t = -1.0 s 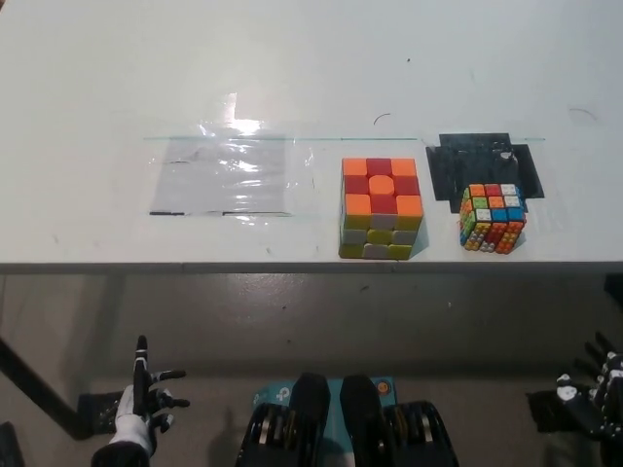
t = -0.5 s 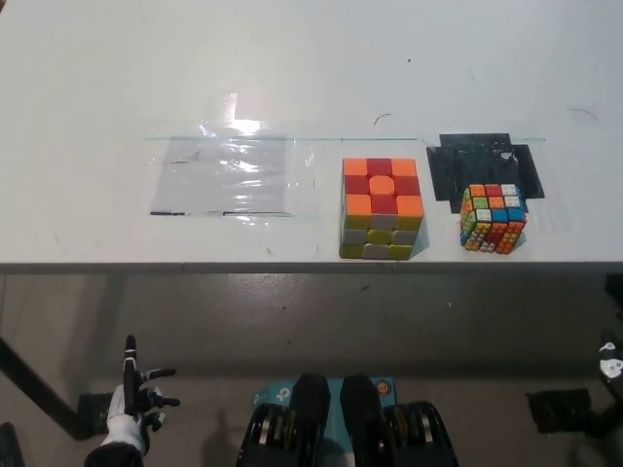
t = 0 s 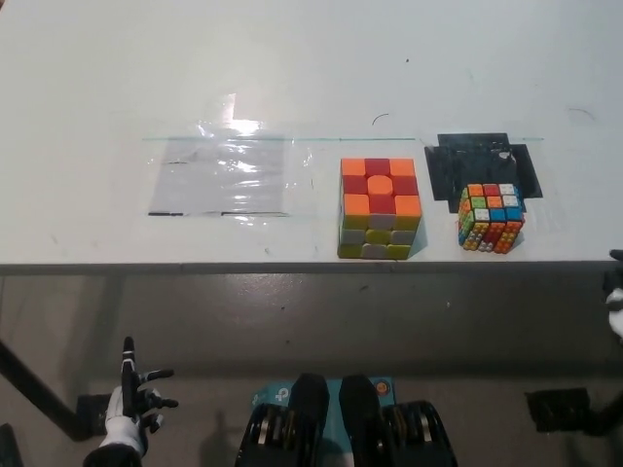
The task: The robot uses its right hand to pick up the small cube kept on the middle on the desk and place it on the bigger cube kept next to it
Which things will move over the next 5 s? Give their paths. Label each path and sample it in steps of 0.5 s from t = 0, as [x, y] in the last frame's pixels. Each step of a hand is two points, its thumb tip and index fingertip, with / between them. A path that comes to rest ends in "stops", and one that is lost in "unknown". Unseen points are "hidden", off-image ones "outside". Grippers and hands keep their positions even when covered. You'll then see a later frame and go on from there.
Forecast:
small multicolored puzzle cube: [493, 218] [493, 218] [493, 218] [493, 218] [493, 218] [479, 217] [462, 217] [465, 209] [472, 199] [471, 177] [461, 142]
left robot hand: [128, 338]/[173, 373] [128, 340]/[172, 375] [128, 336]/[173, 372] [128, 333]/[172, 369] [126, 323]/[170, 359] [126, 311]/[169, 346] [125, 306]/[168, 342] [125, 306]/[168, 341] [125, 307]/[168, 342] [124, 309]/[168, 344] [123, 314]/[167, 350]
right robot hand: [611, 254]/[621, 204] [539, 214]/[592, 114] [487, 238]/[522, 122] [470, 228]/[488, 128] [469, 246]/[479, 156] [456, 249]/[466, 167] [437, 245]/[453, 167] [442, 234]/[458, 171] [448, 223]/[463, 159] [446, 203]/[455, 137] [435, 174]/[446, 97]

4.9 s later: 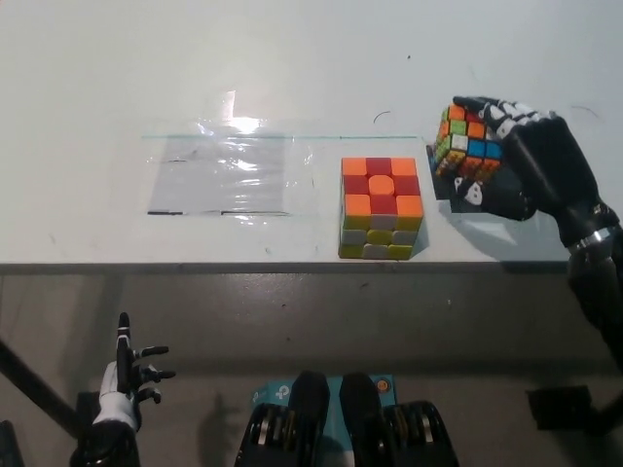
small multicolored puzzle cube: [468, 144] [430, 134] [402, 144] [391, 157] [387, 168] [385, 177] [385, 179] [389, 177] stops
left robot hand: [124, 313]/[167, 349] [123, 315]/[167, 351] [123, 316]/[166, 352] [122, 314]/[165, 350] [122, 311]/[165, 348] [125, 309]/[168, 346] [127, 308]/[169, 345] [127, 309]/[169, 346] [126, 311]/[169, 348] [126, 321]/[167, 358] [123, 328]/[165, 365]
right robot hand: [443, 176]/[455, 99] [405, 167]/[412, 87] [378, 177]/[380, 98] [368, 190]/[368, 112] [364, 200]/[365, 114] [362, 209]/[364, 116] [364, 215]/[362, 121] [375, 234]/[360, 134] [376, 227]/[361, 125] [374, 208]/[362, 86] [414, 203]/[424, 70]

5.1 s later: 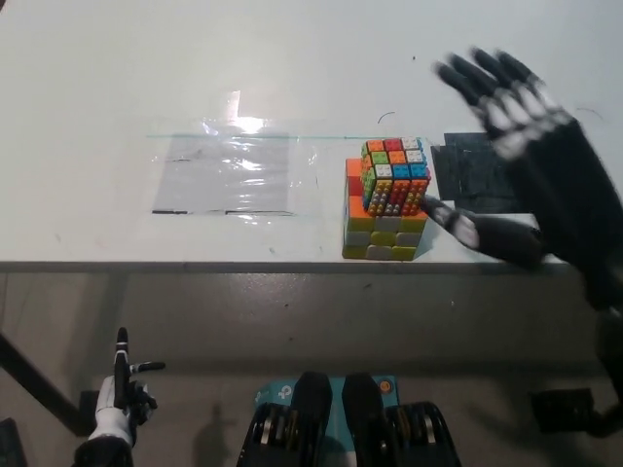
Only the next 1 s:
right robot hand: [422, 201]/[436, 67] [549, 305]/[594, 223] [536, 355]/[570, 300]

